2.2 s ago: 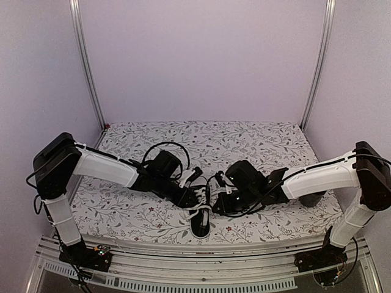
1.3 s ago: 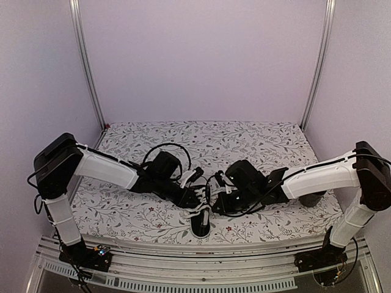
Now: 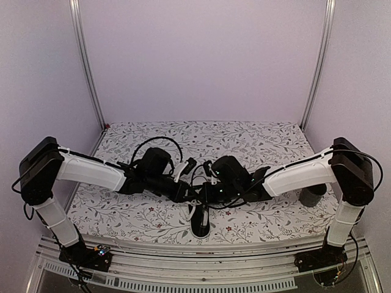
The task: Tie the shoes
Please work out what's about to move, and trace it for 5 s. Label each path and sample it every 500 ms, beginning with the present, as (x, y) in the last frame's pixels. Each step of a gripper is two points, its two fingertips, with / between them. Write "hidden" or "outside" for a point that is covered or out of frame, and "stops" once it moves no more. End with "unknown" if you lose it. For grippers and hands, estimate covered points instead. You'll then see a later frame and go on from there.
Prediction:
robot's left gripper: (197, 196)/(198, 197) (191, 192)/(196, 194) (185, 192)/(191, 193) (191, 194)/(196, 195) (194, 199)/(198, 199) (195, 201)/(198, 201) (196, 202)/(196, 202) (193, 200)/(194, 200) stops
robot's right gripper: (197, 197)/(197, 197) (198, 200)/(198, 200) (198, 199)/(198, 199) (198, 199)/(198, 199) (199, 200)/(199, 200) (199, 200)/(199, 200) (199, 201)/(199, 201) (203, 203)/(207, 203) (194, 197)/(205, 194) (184, 203)/(196, 197) (196, 195)/(197, 195)

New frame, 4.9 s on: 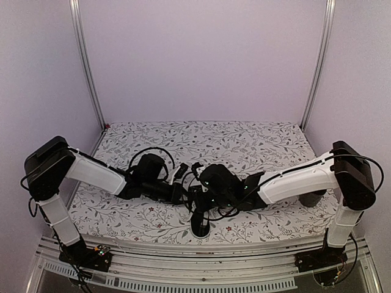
robot's left gripper: (193, 200)/(193, 200) (192, 200)/(192, 200) (187, 202)/(187, 202) (180, 203)/(180, 203) (182, 203)/(182, 203) (183, 202)/(183, 202) (183, 203)/(183, 203) (181, 202)/(186, 203) (187, 192)/(193, 192) (191, 193)/(197, 193) (194, 195)/(199, 195)
robot's right gripper: (194, 198)/(194, 198) (210, 193)/(210, 193) (217, 191)/(217, 191) (219, 190)/(219, 190) (214, 187)/(226, 189) (209, 208)/(217, 208) (203, 203)/(207, 204) (212, 207)/(212, 207) (221, 214)/(221, 214) (221, 213)/(222, 213) (221, 210)/(231, 212)

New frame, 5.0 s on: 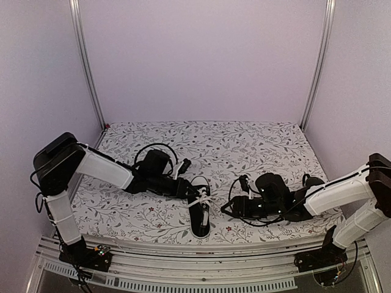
robot's left gripper: (194, 195)/(199, 195) (197, 197)/(197, 197) (196, 198)/(196, 198) (193, 197)/(193, 197) (187, 201)/(187, 201) (178, 205)/(178, 205) (174, 204)/(174, 204) (177, 201)/(177, 201) (180, 199)/(180, 199) stops
robot's right gripper: (222, 208)/(232, 211) (218, 193)/(226, 198) (209, 194)/(215, 199) (212, 197)/(212, 197) (223, 191)/(223, 191) (226, 190)/(226, 190) (229, 190)/(229, 190) (225, 200)/(225, 200) (215, 204)/(225, 209) (214, 194)/(220, 196) (212, 200)/(216, 202)

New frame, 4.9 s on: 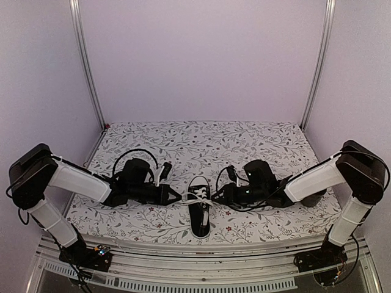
robot's right gripper: (212, 198)/(217, 200) (211, 199)/(216, 201) (210, 199)/(216, 202) (210, 200)/(213, 201) (211, 201)/(211, 202) (215, 201)/(215, 201) (221, 207)/(226, 208) (212, 202)/(217, 203) (214, 205)/(214, 205) (224, 211)/(224, 211) (230, 214)/(230, 214)

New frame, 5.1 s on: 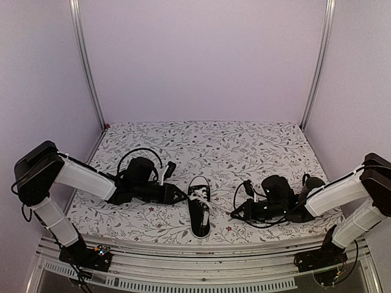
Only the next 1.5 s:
robot's left gripper: (182, 197)/(187, 197) (171, 176)/(183, 178) (83, 159)/(97, 149) (74, 164)/(90, 155)
robot's right gripper: (232, 215)/(232, 215) (220, 198)/(235, 200) (275, 149)/(290, 157) (303, 161)/(323, 166)

